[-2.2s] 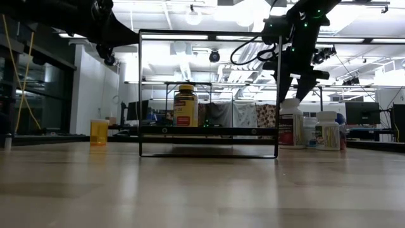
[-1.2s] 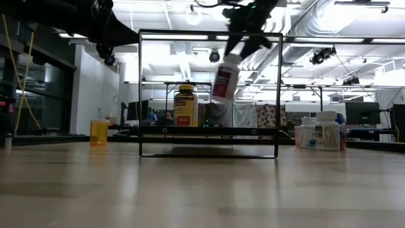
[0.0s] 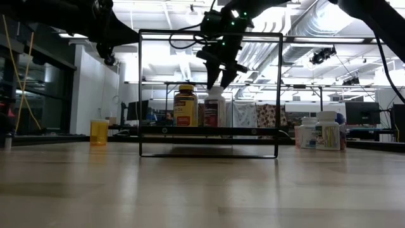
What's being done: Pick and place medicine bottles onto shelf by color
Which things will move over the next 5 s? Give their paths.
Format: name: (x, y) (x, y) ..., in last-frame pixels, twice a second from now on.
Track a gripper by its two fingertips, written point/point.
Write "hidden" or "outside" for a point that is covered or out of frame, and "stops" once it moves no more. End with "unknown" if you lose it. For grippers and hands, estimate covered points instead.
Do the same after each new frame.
robot's left gripper: (142, 38)/(142, 38) (142, 38)/(142, 38) (142, 38)/(142, 38) (135, 28)/(135, 28) (131, 19)/(131, 19) (132, 18)/(132, 18) (133, 22)/(133, 20) (135, 61)/(139, 54) (106, 101)/(121, 98) (97, 120)/(112, 120) (96, 124)/(111, 124)
robot's right gripper: (210, 89)/(220, 91) (208, 87)/(220, 90) (222, 73)/(232, 75) (249, 48)/(256, 48) (257, 22)/(261, 37) (260, 27)/(264, 41) (259, 31)/(264, 45) stops

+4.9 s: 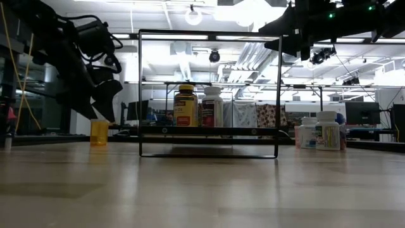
orange pill bottle: (99, 132) (99, 132) (100, 132) (101, 132) (103, 131) (117, 121) (149, 95) (176, 107) (180, 113) stops
robot's left gripper: (97, 123)/(112, 123) (95, 123)/(110, 124) (97, 123)/(109, 124) (98, 123)/(109, 124) (99, 123)/(108, 124) (113, 114)/(121, 113) (146, 84)/(153, 81) (175, 100)/(182, 100) (179, 104)/(187, 104) stops

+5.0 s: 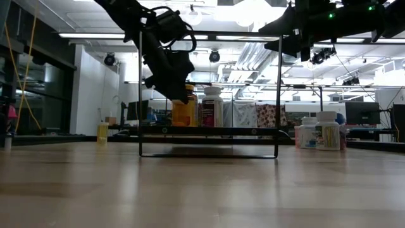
white bottle with pale label: (327, 131) (327, 131) (327, 131) (327, 131) (327, 131) (327, 131) (327, 131) (320, 131) (308, 137) (303, 140) (302, 140)
robot's left gripper: (179, 104)/(186, 103) (177, 104)/(187, 104) (177, 92)/(187, 91) (173, 53)/(180, 43) (136, 27)/(133, 11) (134, 32)/(131, 17) stops
robot's right gripper: (259, 32)/(264, 46) (259, 32)/(264, 46) (259, 32)/(264, 46) (259, 34)/(264, 47) (259, 33)/(264, 47) (263, 50)/(273, 62) (306, 93)/(326, 97) (311, 114)/(331, 114) (303, 115)/(323, 116) (293, 99)/(306, 104) (339, 129)/(329, 127)

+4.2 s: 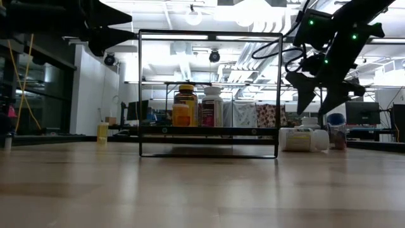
white bottle with pale label: (303, 140) (302, 140) (302, 140) (301, 139) (302, 140) (303, 140) (284, 107) (266, 75) (230, 52) (190, 46) (179, 42)
robot's left gripper: (134, 33)/(131, 18) (134, 34)/(131, 18) (134, 34)/(131, 19) (134, 34)/(131, 19) (134, 34)/(131, 19) (134, 34)/(131, 19) (134, 34)/(131, 19) (134, 35)/(131, 19) (143, 41)/(143, 28) (154, 32)/(154, 26) (158, 34)/(160, 28)
robot's right gripper: (299, 114)/(318, 116) (311, 102)/(317, 103) (335, 139)/(323, 132) (314, 132)/(301, 123) (323, 134)/(299, 127) (322, 150)/(298, 143) (328, 142)/(314, 138) (310, 103)/(301, 97) (238, 67)/(238, 60) (194, 69)/(195, 65) (185, 63)/(187, 60)

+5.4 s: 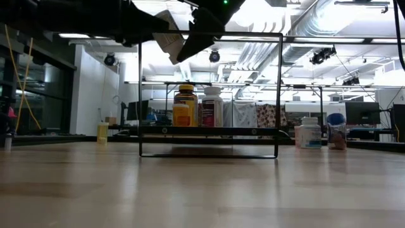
white bottle with pale label: (170, 38) (165, 43) (157, 40) (145, 11) (150, 12) (158, 18) (165, 13) (169, 15) (174, 21) (178, 27) (217, 65)
robot's left gripper: (167, 31)/(169, 25) (170, 34)/(172, 30) (157, 41)/(160, 40) (141, 7)/outside (149, 17)/(149, 4) (160, 22)/(160, 10) (167, 15)/outside (169, 14)/outside (172, 21)/(169, 3) (168, 38)/(164, 20) (165, 35)/(159, 16)
robot's right gripper: (181, 59)/(182, 58) (180, 59)/(182, 58) (222, 73)/(222, 70) (214, 46)/(217, 53) (185, 31)/(189, 45) (173, 23)/(177, 39) (174, 9)/(176, 27) (173, 8)/(175, 23) (175, 13)/(178, 26) (188, 26)/(192, 36) (226, 56)/(232, 59)

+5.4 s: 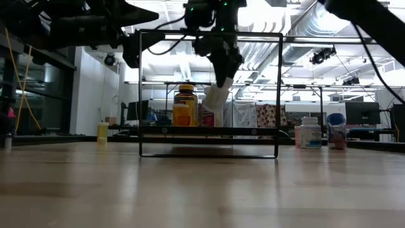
white bottle with pale label: (217, 95) (217, 108) (212, 112) stops
robot's right gripper: (223, 87)/(228, 88) (224, 103)/(229, 103) (212, 103)/(219, 104) (200, 99)/(207, 100) (203, 69)/(209, 71) (230, 58)/(237, 65) (234, 34)/(238, 47) (244, 62)/(254, 70) (278, 94)/(292, 95) (324, 103)/(343, 101) (325, 110)/(345, 109)

